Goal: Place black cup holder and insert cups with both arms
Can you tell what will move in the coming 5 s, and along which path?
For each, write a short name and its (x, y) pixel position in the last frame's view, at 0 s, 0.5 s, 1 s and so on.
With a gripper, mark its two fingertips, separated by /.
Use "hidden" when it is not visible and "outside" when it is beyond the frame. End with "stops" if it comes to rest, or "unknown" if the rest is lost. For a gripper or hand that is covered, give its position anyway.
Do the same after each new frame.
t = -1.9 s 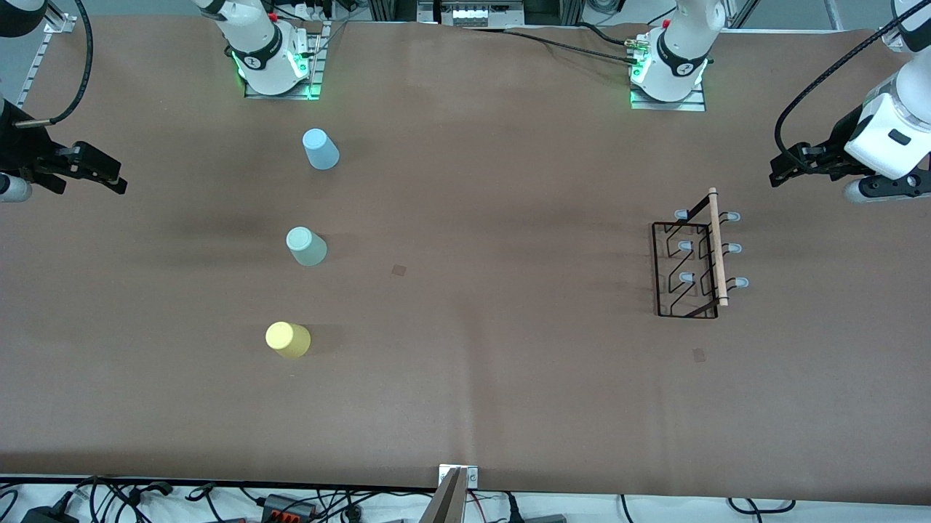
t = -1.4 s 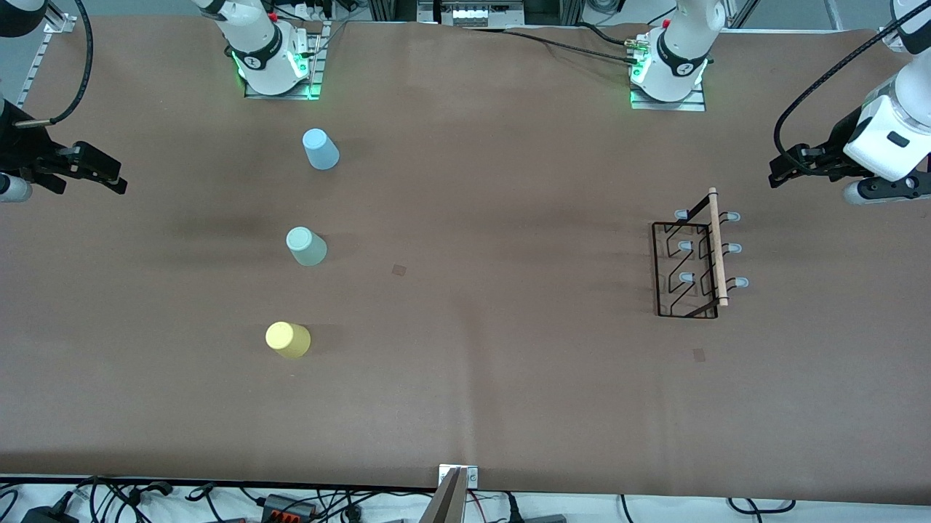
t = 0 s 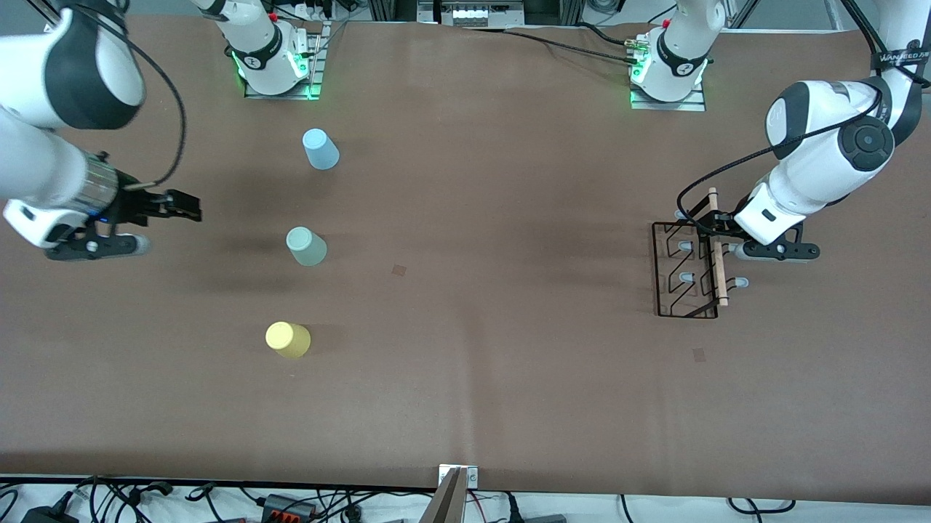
black wire cup holder with wooden handle: (695, 259) (694, 259) (684, 258) (633, 250) (546, 235) (501, 228) (478, 224) (461, 222) stops
mint green cup: (305, 245) (305, 245) (305, 245) (305, 245) (305, 245) (306, 245) (307, 245) (311, 242) (324, 229) (393, 189) hidden
robot's left gripper: (701, 238)/(744, 240) (700, 245)/(725, 246) (701, 245)/(708, 246) (640, 233)/(647, 234) (544, 215)/(551, 216) (475, 197)/(483, 198) (457, 203)/(464, 203) (460, 214)/(479, 212) (530, 242)/(553, 239) (617, 258)/(643, 260) (729, 218)/(763, 219)
robot's right gripper: (149, 222)/(199, 217) (199, 241)/(246, 237) (249, 243)/(292, 242) (268, 246)/(308, 247) (279, 240)/(316, 245) (283, 240)/(320, 246) (283, 240)/(320, 245) (287, 246)/(312, 250) (285, 233)/(315, 235) (383, 178)/(413, 177) (408, 160)/(438, 159)

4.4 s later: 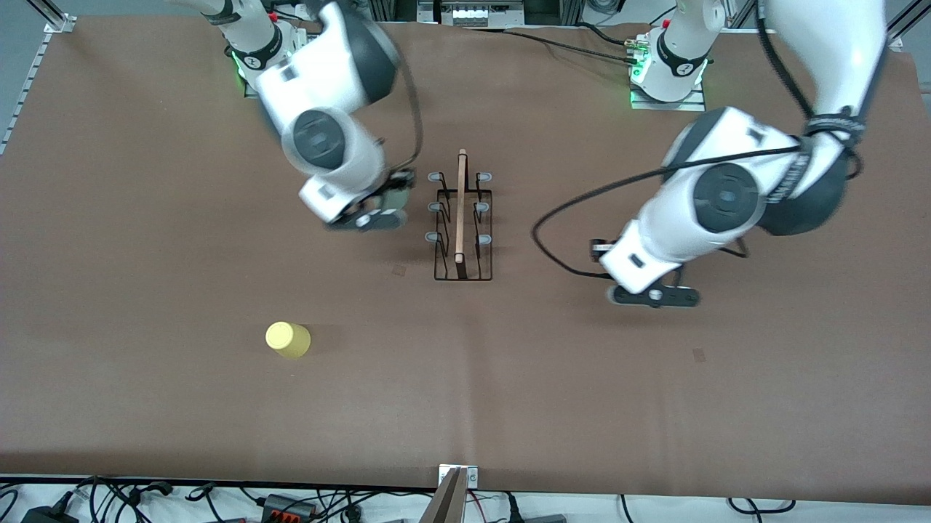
mint green cup: (393, 189) hidden hidden hidden (439, 189) stops
robot's left gripper: (602, 259)/(627, 260) (704, 230)/(736, 232) (760, 193)/(813, 192) (775, 196)/(833, 192) (787, 186)/(842, 179) (780, 187)/(836, 181) (776, 182)/(832, 177) stops
robot's right gripper: (367, 188)/(398, 188) (408, 160)/(437, 159) (416, 162)/(445, 160) (419, 172)/(447, 171) (418, 181)/(452, 180) (383, 201)/(427, 207) (277, 286)/(317, 302) (247, 329)/(287, 338) (261, 335)/(300, 342) (259, 338)/(298, 341) (269, 336)/(297, 337)

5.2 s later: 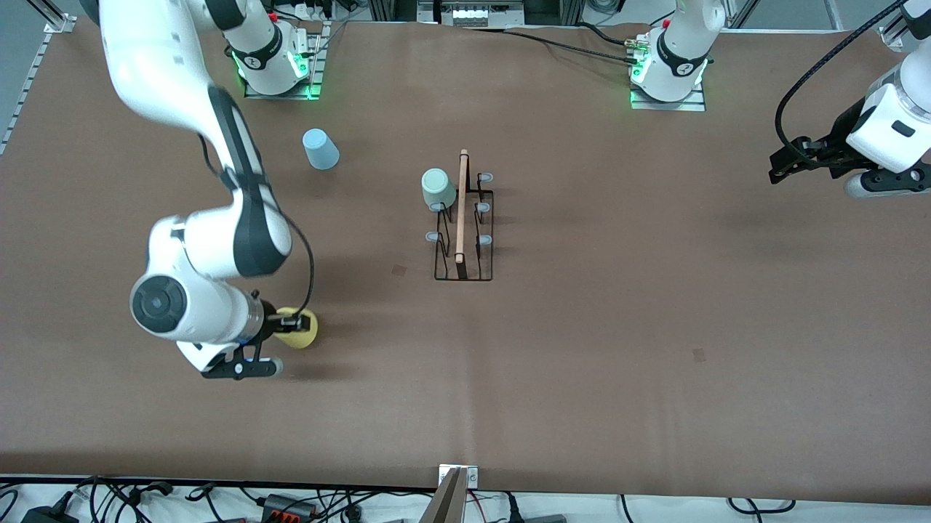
yellow cup: (295, 328) (378, 270) (418, 250) (431, 245) stops
robot's right gripper: (274, 326)/(303, 325) (354, 264)/(387, 261) (396, 242)/(428, 241) (410, 239)/(440, 238) (411, 240)/(441, 239) (417, 247)/(446, 246) (412, 247)/(451, 247) (359, 254)/(408, 257) (261, 260)/(317, 266) (155, 278)/(211, 286) (53, 254)/(108, 260)

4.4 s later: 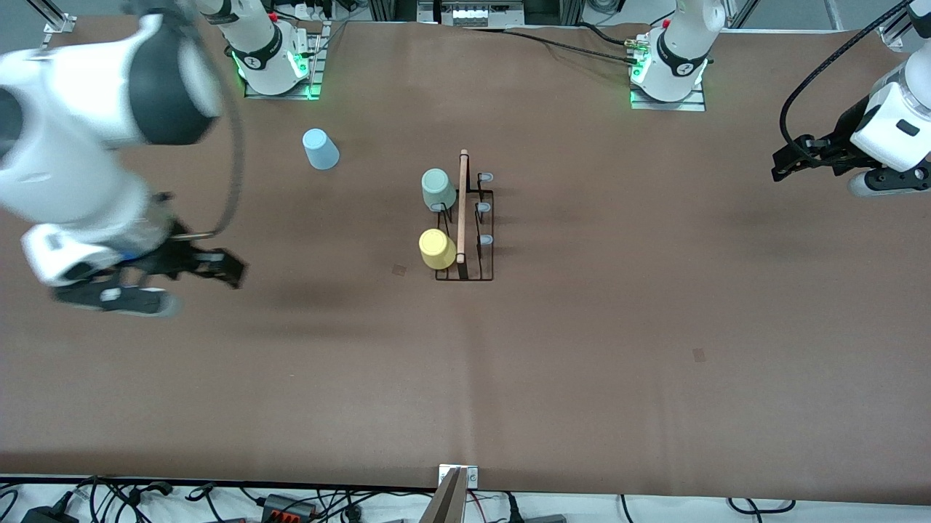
robot's right gripper: (181, 275)/(237, 283) (65, 261)/(119, 267) (50, 238)/(107, 242) (47, 232)/(104, 236) (49, 232)/(108, 235) (64, 208)/(120, 211) (68, 189)/(124, 192) (73, 185)/(128, 187) stops

